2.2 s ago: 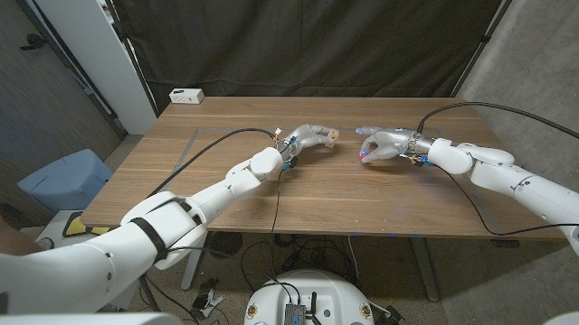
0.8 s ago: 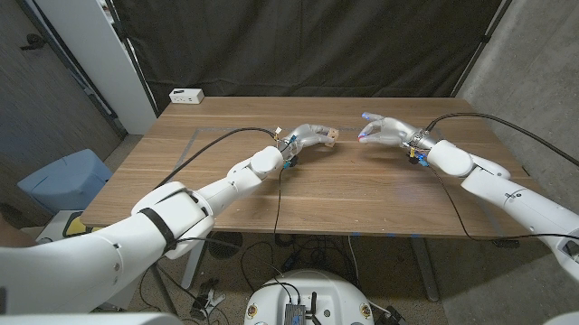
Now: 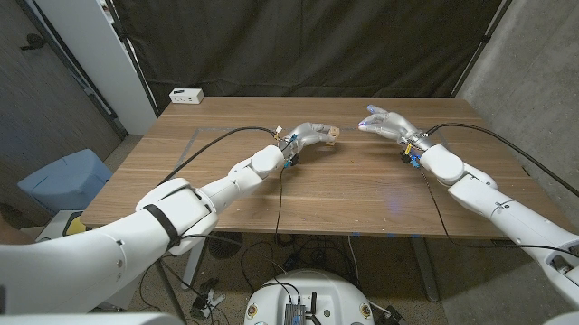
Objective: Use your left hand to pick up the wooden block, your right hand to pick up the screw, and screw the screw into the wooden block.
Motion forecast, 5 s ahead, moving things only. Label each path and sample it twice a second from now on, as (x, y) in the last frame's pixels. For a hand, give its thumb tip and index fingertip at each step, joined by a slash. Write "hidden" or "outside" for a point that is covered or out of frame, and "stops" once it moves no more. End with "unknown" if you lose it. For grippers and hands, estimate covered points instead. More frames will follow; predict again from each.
wooden block with holes: (333, 136) (335, 135) (337, 133) (338, 132) (340, 132) (341, 132) (343, 132) (345, 132) (348, 130) (350, 128) (352, 126)
left robot hand: (332, 139)/(335, 131) (335, 138)/(337, 129) (337, 137)/(338, 128) (338, 136)/(340, 128) (340, 135)/(341, 127) (341, 135)/(342, 126) (343, 135)/(344, 127) (345, 134)/(346, 127) (347, 132)/(348, 124) (349, 130)/(350, 122) (351, 128)/(352, 120)
right robot hand: (359, 128)/(360, 124) (360, 121)/(361, 117) (359, 116)/(362, 113) (358, 113)/(361, 111) (357, 110)/(360, 108) (356, 108)/(359, 107) stops

